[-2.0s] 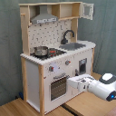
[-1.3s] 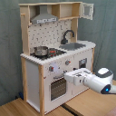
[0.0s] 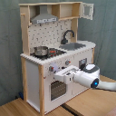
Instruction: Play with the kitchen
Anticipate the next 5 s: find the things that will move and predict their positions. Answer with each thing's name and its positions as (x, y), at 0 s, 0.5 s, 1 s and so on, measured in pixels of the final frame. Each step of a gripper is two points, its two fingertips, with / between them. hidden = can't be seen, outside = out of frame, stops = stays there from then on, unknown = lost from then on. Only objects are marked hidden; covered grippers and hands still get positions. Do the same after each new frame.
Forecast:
gripper: (55, 71)/(62, 68) (51, 70)/(58, 67) (46, 70)/(54, 67) (49, 69)/(52, 68) (51, 69)/(51, 69) stops

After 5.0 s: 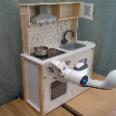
gripper: (51, 69)/(51, 69) (51, 69)/(51, 69) (50, 64)/(52, 73) (52, 67)/(54, 75) (54, 67)/(57, 75) (59, 68)/(61, 76) (62, 66)/(65, 73) (64, 62)/(67, 70) (68, 59)/(72, 66) (72, 56)/(76, 63) (78, 53)/(83, 60)

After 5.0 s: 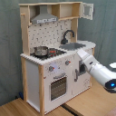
gripper: (78, 53)/(83, 60) (86, 48)/(90, 56) (94, 41)/(98, 50) (103, 29)/(105, 40) (109, 20)/(108, 32) outside/(114, 22) outside outside outside outside outside

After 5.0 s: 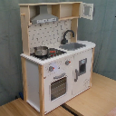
white microwave door: (88, 11) (88, 11) (88, 11) (88, 11) (88, 11) (88, 11) (88, 11) (88, 11) (88, 11) (87, 11) (85, 11)
gripper: outside outside outside (114, 9)/(114, 9) (114, 8)/(114, 8) (112, 10)/(112, 10) (108, 11)/(108, 11) (103, 10)/(103, 10) (99, 10)/(99, 10) (94, 11)/(94, 11) (90, 12)/(90, 12)

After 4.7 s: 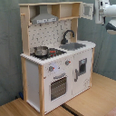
white microwave door: (87, 11) (84, 11) (81, 11) (78, 11) (76, 11) (74, 11) (72, 11) (70, 11) (69, 11) stops
gripper: (92, 11)/(92, 11) (88, 12)/(88, 12) (83, 12)/(83, 12) (79, 11)/(79, 11) (75, 12)/(75, 12) (72, 11)/(72, 11) (69, 11)/(69, 11) (67, 10)/(67, 10) (65, 10)/(65, 10) (65, 4)/(66, 15) (67, 3)/(67, 14)

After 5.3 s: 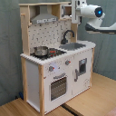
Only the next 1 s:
gripper: (69, 4)/(69, 14) (73, 4)/(72, 14) (77, 5)/(76, 16)

